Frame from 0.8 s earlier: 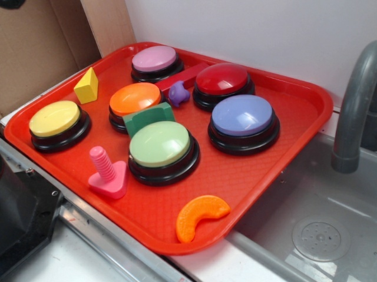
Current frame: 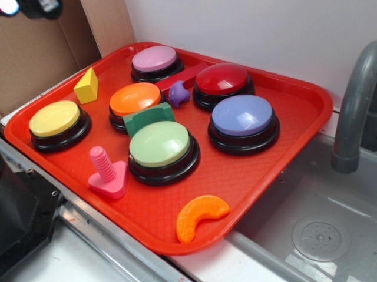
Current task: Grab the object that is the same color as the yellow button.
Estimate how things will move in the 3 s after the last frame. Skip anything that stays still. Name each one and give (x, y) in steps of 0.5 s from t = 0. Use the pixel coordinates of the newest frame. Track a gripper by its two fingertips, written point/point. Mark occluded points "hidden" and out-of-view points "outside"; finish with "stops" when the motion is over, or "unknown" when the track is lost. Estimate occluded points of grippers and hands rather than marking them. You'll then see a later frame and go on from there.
yellow triangular block: (87, 87) (87, 87) (87, 87) (85, 89) (83, 90) (76, 80) (66, 61)
robot's right gripper: (15, 14)/(51, 17) (37, 41)/(78, 40) (51, 64)/(91, 59) (66, 91)/(103, 82) (82, 98)/(107, 90) (82, 89)/(102, 85) (82, 55)/(101, 56)

